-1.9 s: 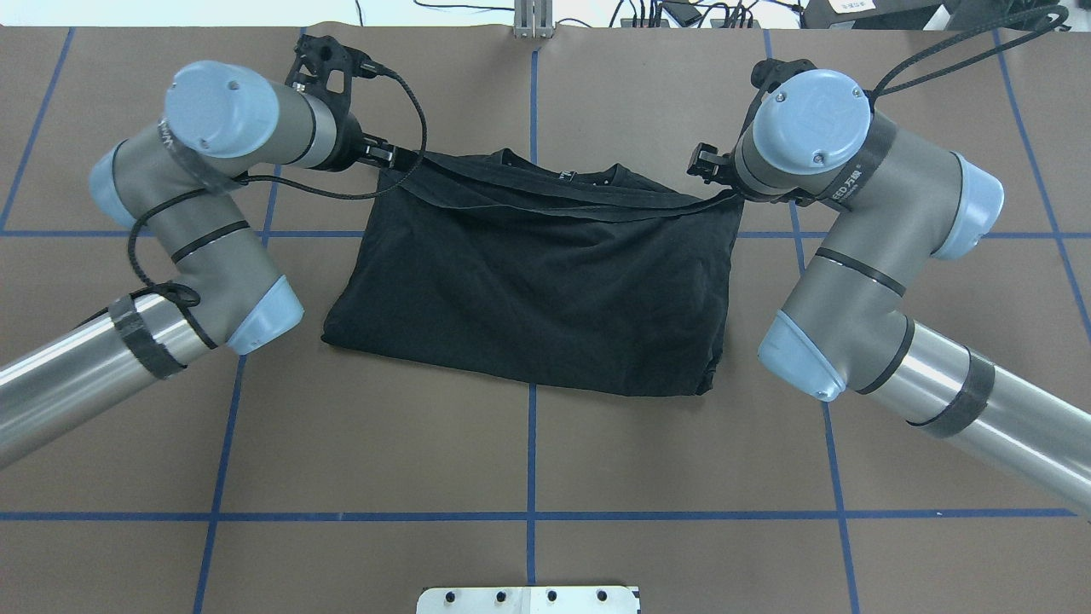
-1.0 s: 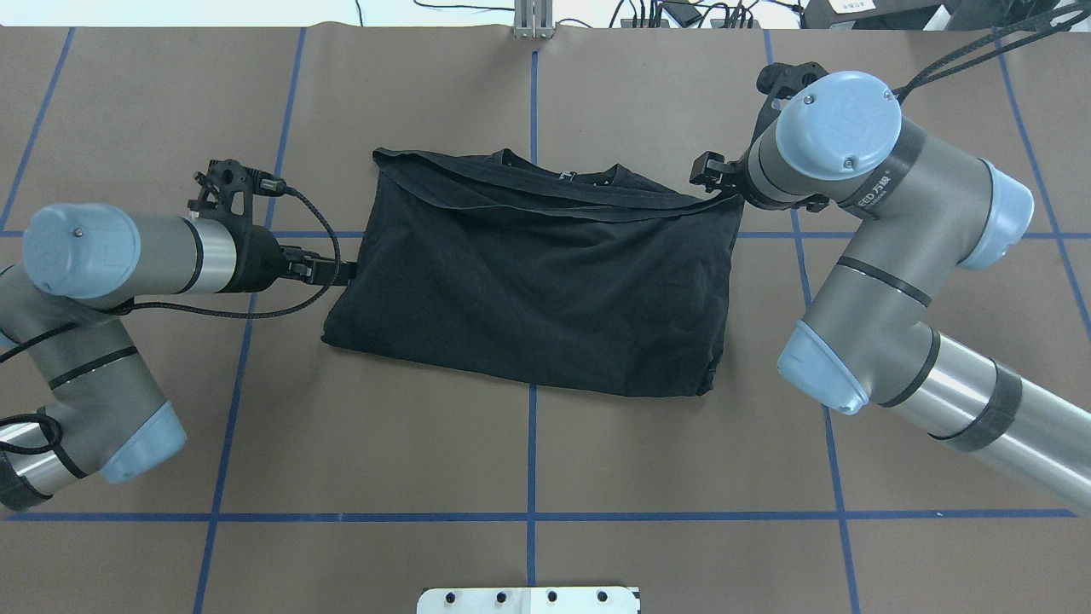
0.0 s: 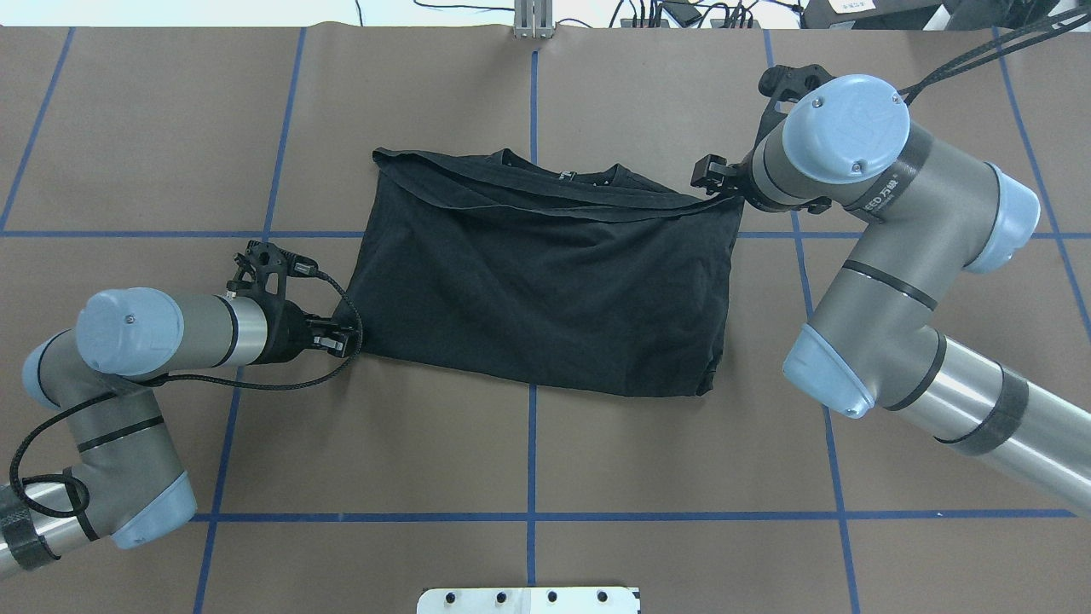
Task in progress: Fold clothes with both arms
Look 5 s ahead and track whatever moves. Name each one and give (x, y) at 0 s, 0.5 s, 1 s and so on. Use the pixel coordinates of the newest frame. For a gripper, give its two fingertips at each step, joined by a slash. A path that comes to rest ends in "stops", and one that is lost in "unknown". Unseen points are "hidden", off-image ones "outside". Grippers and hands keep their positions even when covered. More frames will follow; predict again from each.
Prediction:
black shirt: (542, 273) (542, 273) (508, 266) (458, 244) (414, 223) stops
robot's left gripper: (337, 323)/(371, 337) (348, 326)/(359, 330) (309, 277)/(310, 277) (236, 180)/(238, 181) (255, 112)/(256, 112) (241, 81)/(267, 98) (212, 79)/(261, 111) (207, 85)/(256, 116) (204, 88)/(253, 119) stops
robot's right gripper: (711, 189)/(778, 204) (710, 189)/(777, 204) (706, 191)/(773, 205) (700, 193)/(767, 207) (695, 195)/(762, 209) (657, 195)/(722, 210) (565, 174)/(623, 195) (518, 186)/(567, 211) (514, 204)/(557, 225) (521, 212)/(556, 229) (522, 213)/(553, 228)

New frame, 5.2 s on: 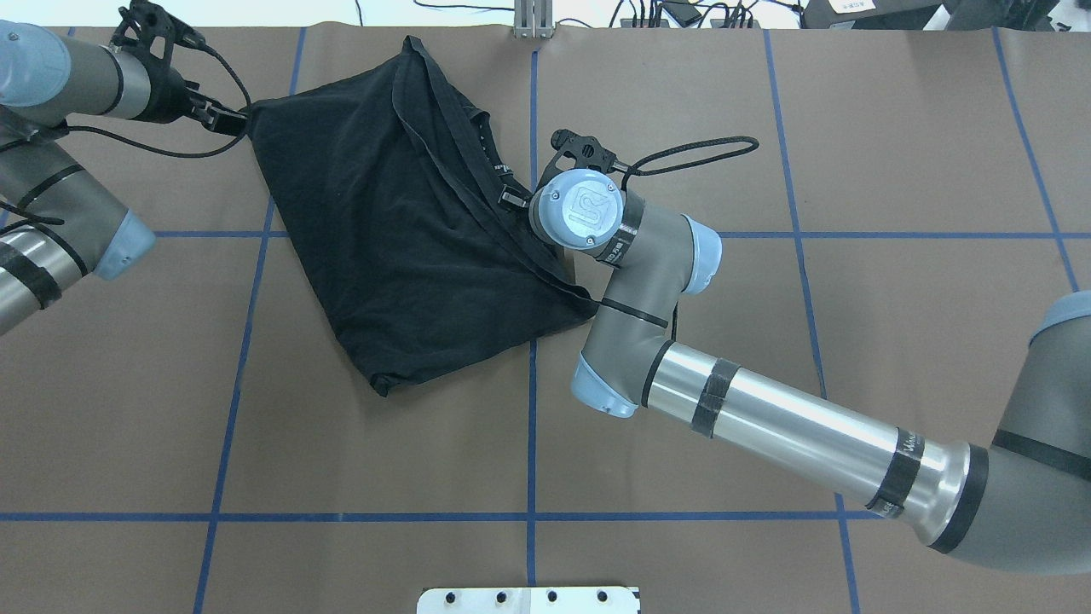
black shirt: (411, 220) (411, 220) (413, 223) (433, 258) (456, 286) (465, 291) stops
robot's right gripper: (521, 213)/(552, 228) (524, 215)/(537, 221) (525, 214)/(526, 215) (532, 268)/(533, 268) (569, 331)/(570, 332) (583, 335)/(585, 335) (587, 320)/(596, 323) (573, 292)/(633, 308) (504, 264)/(565, 277) (505, 241)/(541, 246) (503, 239)/(522, 241)

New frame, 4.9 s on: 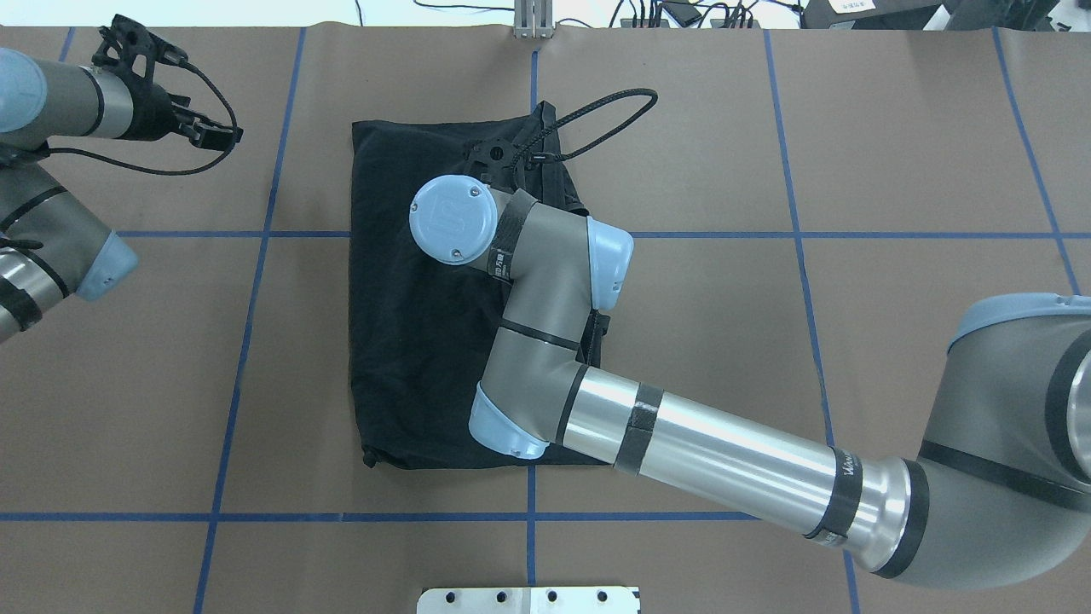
robot's right gripper: (504, 238)/(522, 241) (499, 247)/(521, 249) (508, 251)/(512, 251) (514, 243)/(515, 243) (542, 242)/(542, 242) (600, 267)/(600, 267) (581, 263)/(613, 264) (544, 302)/(610, 306) (548, 355)/(608, 355) (559, 357)/(604, 352) (545, 355)/(590, 349)

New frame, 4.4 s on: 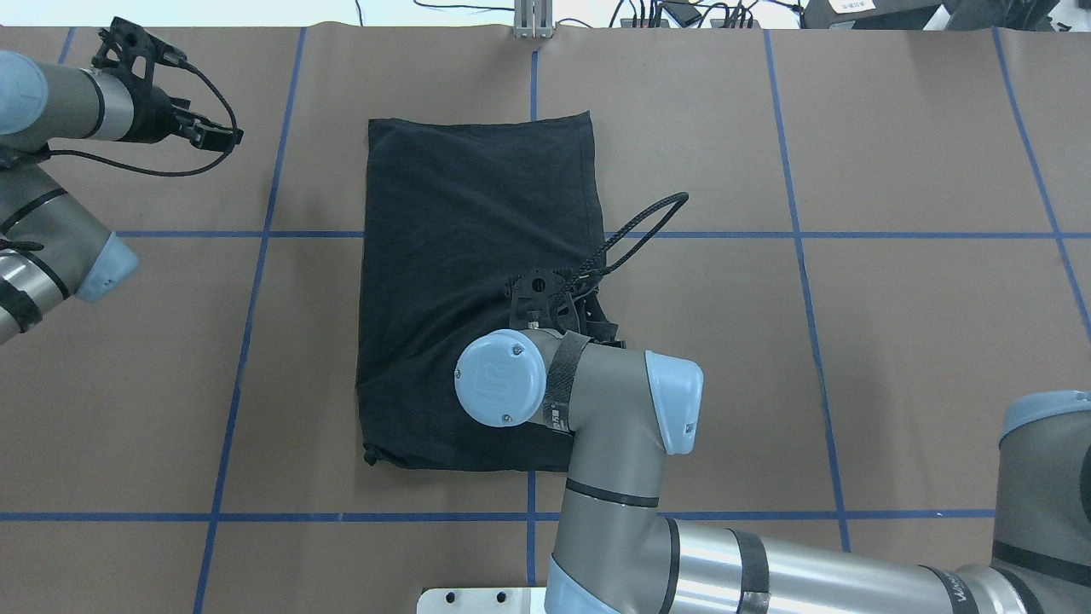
black shirt: (482, 297) (482, 297) (482, 297) (482, 297) (482, 297) (488, 305) (494, 314) stops
robot's left gripper: (192, 108)/(241, 136) (192, 108)/(241, 136) (192, 108)/(241, 136) (192, 108)/(241, 137) (193, 109)/(242, 137) (194, 108)/(242, 137) (194, 108)/(243, 137) (199, 106)/(248, 133) (218, 142)/(266, 157) (266, 263)/(313, 264) (324, 398)/(370, 386)
robot's right gripper: (560, 357)/(608, 352) (548, 355)/(593, 350) (548, 355)/(591, 349) (567, 350)/(584, 348) (569, 345)/(569, 345) (572, 346)/(572, 346) (615, 380)/(615, 380) (602, 372)/(638, 369) (592, 365)/(668, 372) (618, 404)/(693, 425) (607, 415)/(677, 444)

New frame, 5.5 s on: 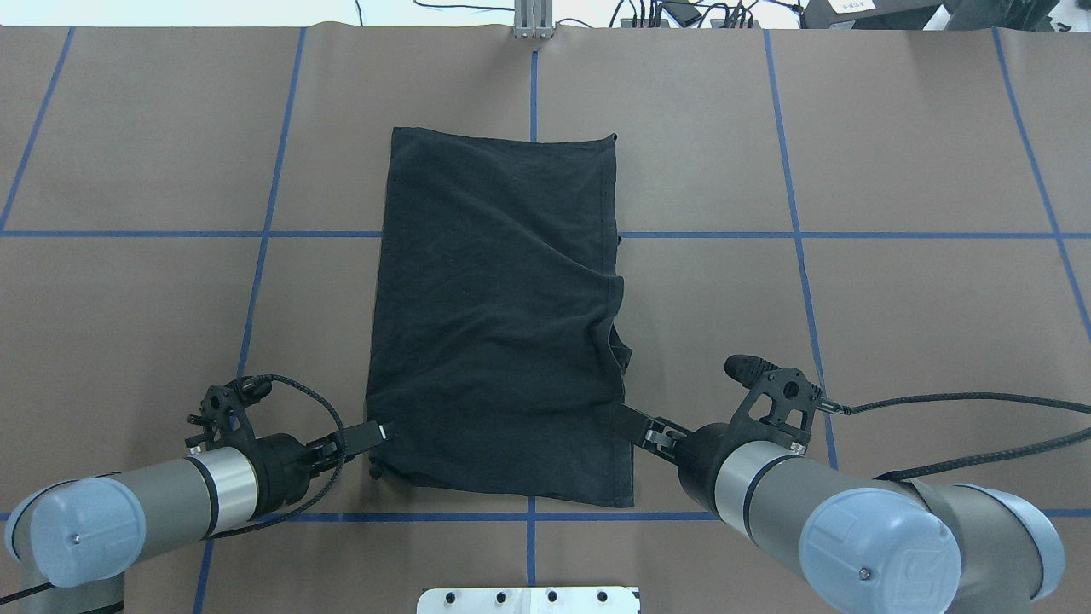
robot's left gripper: (350, 449)/(395, 429) (367, 459)/(410, 440) (380, 464)/(406, 453) (387, 471)/(405, 464) (396, 468)/(397, 468) stops
robot's right gripper: (621, 416)/(686, 444) (623, 415)/(687, 442) (622, 414)/(687, 441) (622, 411)/(686, 439) (617, 402)/(680, 430) (562, 375)/(616, 408) (558, 379)/(606, 413) (555, 396)/(602, 430) (554, 410)/(602, 445) (557, 416)/(604, 449) (551, 416)/(593, 447)

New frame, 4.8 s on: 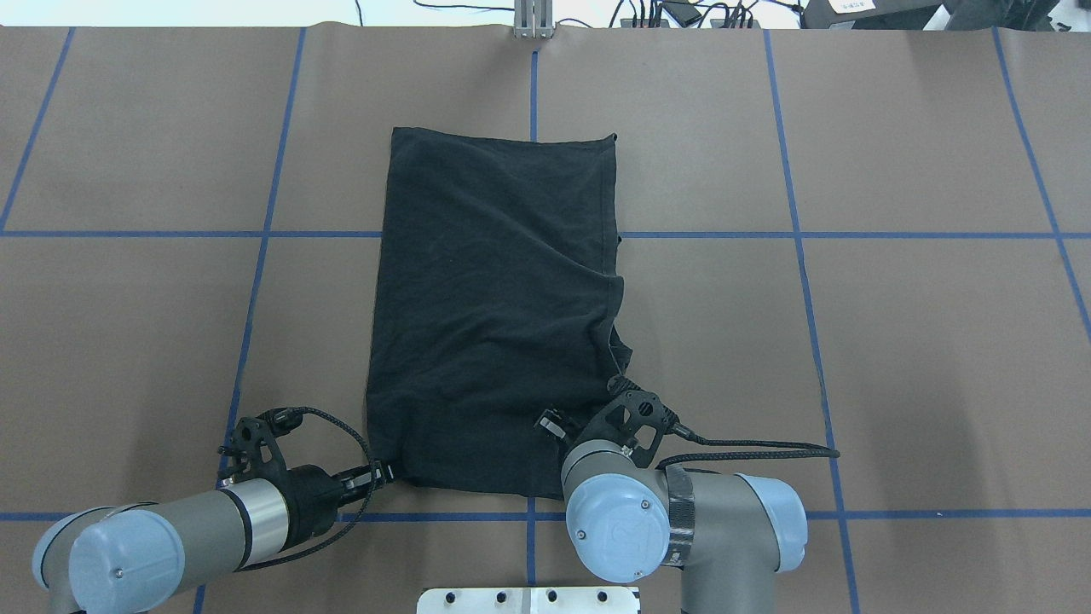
black shirt: (498, 317) (498, 315) (498, 312) (498, 312) (504, 318) (523, 358) (552, 406) (560, 401) (558, 376) (556, 354) (553, 346)
robot's left gripper: (400, 469)/(402, 469) (401, 469)/(402, 469) (401, 469)/(402, 469) (401, 469)/(403, 469) (408, 472)/(409, 471) (414, 487)/(415, 487) (414, 519)/(416, 518) (467, 436)/(469, 436) (459, 361)/(461, 361) (471, 314)/(473, 314) (463, 293)/(465, 293)
robot's right gripper: (557, 417)/(601, 448) (538, 412)/(579, 443) (543, 404)/(572, 426) (554, 409)/(559, 413) (563, 406)/(568, 410) (601, 456)/(607, 460) (644, 525)/(652, 529) (633, 431)/(640, 436) (603, 342)/(609, 347) (595, 307)/(601, 312) (577, 278)/(583, 282)

